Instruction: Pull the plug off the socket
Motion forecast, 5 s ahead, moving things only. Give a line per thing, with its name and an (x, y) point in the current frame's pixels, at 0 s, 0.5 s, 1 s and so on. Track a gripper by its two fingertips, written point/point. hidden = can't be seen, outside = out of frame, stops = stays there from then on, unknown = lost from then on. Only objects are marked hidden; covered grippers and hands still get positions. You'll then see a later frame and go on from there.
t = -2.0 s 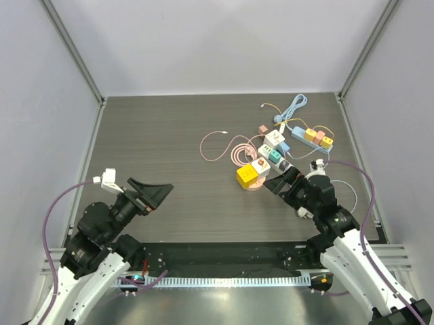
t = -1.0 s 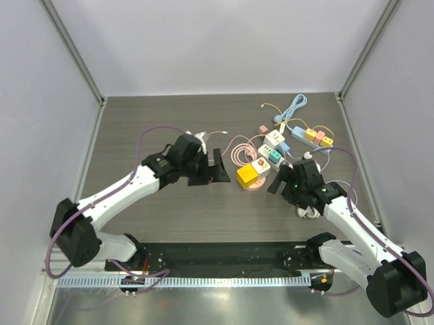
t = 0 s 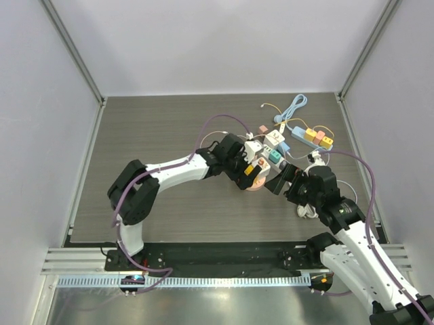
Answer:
yellow cube adapter: (248, 175) (248, 175) (239, 178) (238, 179) (241, 179) (245, 177) (246, 178) (247, 178) (249, 173) (243, 168) (179, 182)
white cube adapter: (261, 167) (260, 167) (248, 168) (249, 170) (252, 169) (256, 168) (255, 168) (255, 167) (257, 170) (260, 174) (261, 175)
round pink socket: (254, 179) (254, 177) (244, 183) (244, 186) (247, 186) (251, 185) (252, 185) (252, 185) (254, 187) (257, 189) (258, 189)
robot's left gripper: (238, 169)/(252, 185) (240, 173)/(249, 183) (230, 181)/(242, 188) (231, 182)/(243, 188) (234, 182)/(246, 187) (239, 181)/(251, 186) (240, 181)/(253, 185) (239, 182)/(252, 185) (246, 177)/(258, 179) (239, 168)/(251, 171) (152, 169)/(166, 162)
robot's right gripper: (266, 184)/(284, 193) (264, 193)/(282, 202) (257, 188)/(271, 197) (253, 184)/(262, 195) (253, 186)/(258, 195) (257, 184)/(259, 189) (259, 184)/(262, 189) (259, 183)/(262, 187) (262, 188)/(265, 192) (265, 189)/(269, 193) (267, 191)/(271, 195)

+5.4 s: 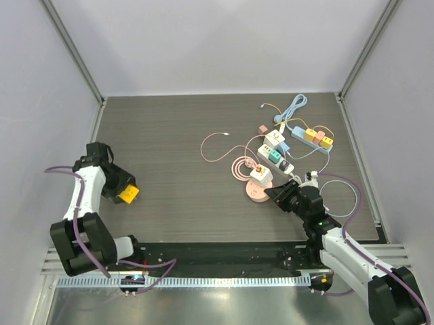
yellow cube adapter: (128, 193) (123, 208) (118, 207) (118, 207) hidden (116, 207) (116, 207) (116, 207) (116, 207) (116, 207) hidden
white cube adapter: (261, 175) (261, 175) (260, 175) (260, 175) (260, 176) (260, 176) hidden hidden hidden (257, 176) (252, 177)
robot's left gripper: (125, 200)/(134, 187) (123, 217)/(128, 202) (111, 203)/(121, 180) (178, 165)/(196, 161) (238, 172)/(257, 183) (248, 169)/(267, 182) (250, 173)/(268, 186) (255, 178)/(266, 185) (253, 177)/(265, 184) (250, 179)/(261, 184) (249, 166)/(262, 169)

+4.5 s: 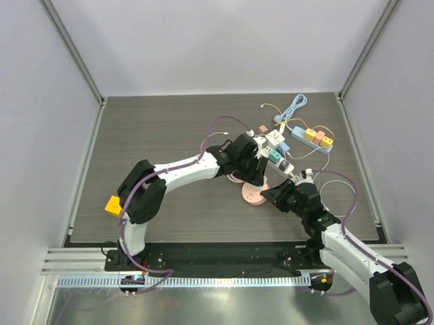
yellow cube adapter: (116, 207) hidden hidden (118, 207) (118, 207) (117, 210) (113, 218) (108, 230) stops
white cube adapter: (257, 176) (252, 177) (215, 168) (160, 161) (140, 175) (132, 181) (128, 184) (123, 188) (122, 192) stops
round pink socket: (254, 192) (256, 192) (257, 192) (257, 192) (257, 192) (256, 192) (254, 192) (253, 192) (242, 197) (216, 185) (192, 165)
thin pink cable: (234, 147) (234, 147) (233, 148) (233, 149) (233, 149) (233, 149) (233, 148) (233, 148) (230, 149) (226, 148) (219, 141)
robot's left gripper: (250, 178)/(262, 183) (249, 166)/(262, 169) (215, 172)/(227, 174) (142, 177)/(151, 167) (135, 182)/(141, 170) (128, 189)/(132, 176) (121, 189)/(129, 167) (114, 171)/(125, 152) (163, 167)/(179, 155) (173, 148)/(190, 139) (159, 154)/(176, 143)
robot's right gripper: (263, 194)/(267, 197) (265, 194)/(268, 197) (266, 193)/(270, 197) (266, 193)/(270, 197) (266, 193)/(270, 197) (263, 193)/(267, 196) (262, 194)/(266, 197) (261, 194)/(265, 198) (251, 200)/(255, 204) (222, 185)/(227, 189) (197, 162)/(202, 165)

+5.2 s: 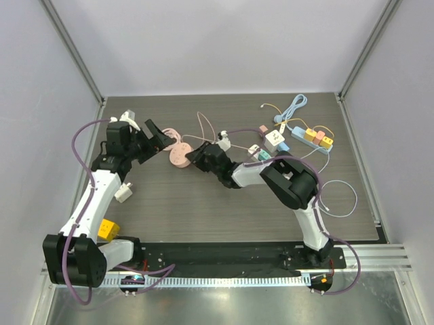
round pink socket: (181, 155) (192, 166) (208, 191) (216, 203) (197, 204) (164, 178) (153, 156) (150, 143) stops
thin pink cable: (216, 137) (221, 139) (225, 141) (224, 146) stops
robot's left gripper: (156, 151)/(172, 140) (153, 149)/(169, 137) (176, 150)/(185, 143) (204, 169)/(221, 168) (185, 162)/(205, 160) (144, 158)/(165, 151) (138, 164)/(160, 156) (134, 168)/(156, 160) (141, 171)/(164, 165) (183, 185)/(201, 182) (213, 203)/(229, 204)
robot's right gripper: (187, 156)/(191, 159) (196, 166)/(201, 169) (216, 194)/(221, 196) (228, 201)/(233, 203) (204, 214)/(209, 215) (167, 172)/(173, 173) (143, 145)/(149, 146) (157, 145)/(169, 146) (166, 140)/(180, 137) (246, 153)/(261, 155) (291, 176)/(299, 183)

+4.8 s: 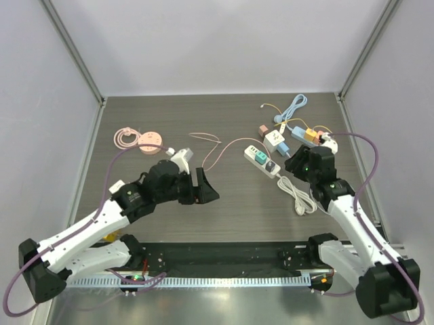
white power strip: (262, 161) (262, 162) (254, 164) (245, 171) (244, 171) (243, 172) (239, 174) stops
teal plug: (260, 158) (260, 158) (252, 159) (242, 165) (242, 166) (241, 167) (236, 170) stops
dark gray charger plug: (271, 166) (270, 166) (259, 170) (248, 177) (248, 177) (247, 178) (244, 180) stops
thin pink cable: (224, 146) (224, 146) (220, 144) (212, 144) (209, 146) (206, 149) (199, 157) (194, 163) (193, 166) stops
robot's left gripper: (202, 195)/(218, 195) (217, 203)/(232, 205) (220, 196)/(237, 198) (229, 179)/(249, 183) (257, 153)/(276, 158) (237, 157)/(249, 159) (227, 164)/(245, 167) (225, 168)/(244, 170) (227, 172)/(242, 171) (231, 171)/(241, 170) (232, 173)/(241, 172)
robot's right gripper: (286, 162)/(297, 168) (287, 177)/(294, 183) (269, 184)/(276, 188) (258, 193)/(266, 197) (268, 189)/(277, 193) (271, 192)/(280, 196) (268, 193)/(277, 197) (266, 193)/(275, 197) (266, 193)/(274, 197) (264, 191)/(273, 195) (263, 188)/(273, 192)

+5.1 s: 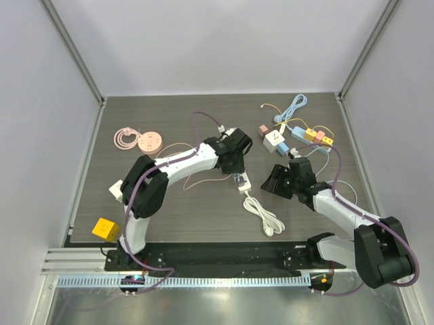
white power strip: (239, 175) (240, 176) (247, 174) (254, 175) (264, 179) (268, 182) stops
teal plug: (235, 171) hidden hidden hidden (244, 167) (205, 143) (160, 156) (149, 195) (145, 200) (142, 204) hidden
dark gray charger plug: (241, 181) (239, 183) (243, 183) (246, 185) (256, 187) (260, 192) stops
thin pink cable: (191, 167) (191, 167) (193, 166) (198, 162) (215, 156) (223, 161) (218, 162) stops
robot's left gripper: (234, 172)/(241, 172) (234, 174)/(241, 175) (239, 175)/(246, 176) (243, 176)/(249, 177) (247, 172)/(253, 174) (189, 144)/(195, 142) (155, 165)/(161, 161) (148, 197)/(152, 192) (140, 207)/(152, 191) (159, 176)/(172, 165) (230, 189)/(251, 191)
robot's right gripper: (262, 187)/(272, 191) (254, 183)/(265, 187) (249, 181)/(257, 185) (250, 182)/(254, 184) (264, 183)/(268, 186) (267, 187)/(272, 190) stops

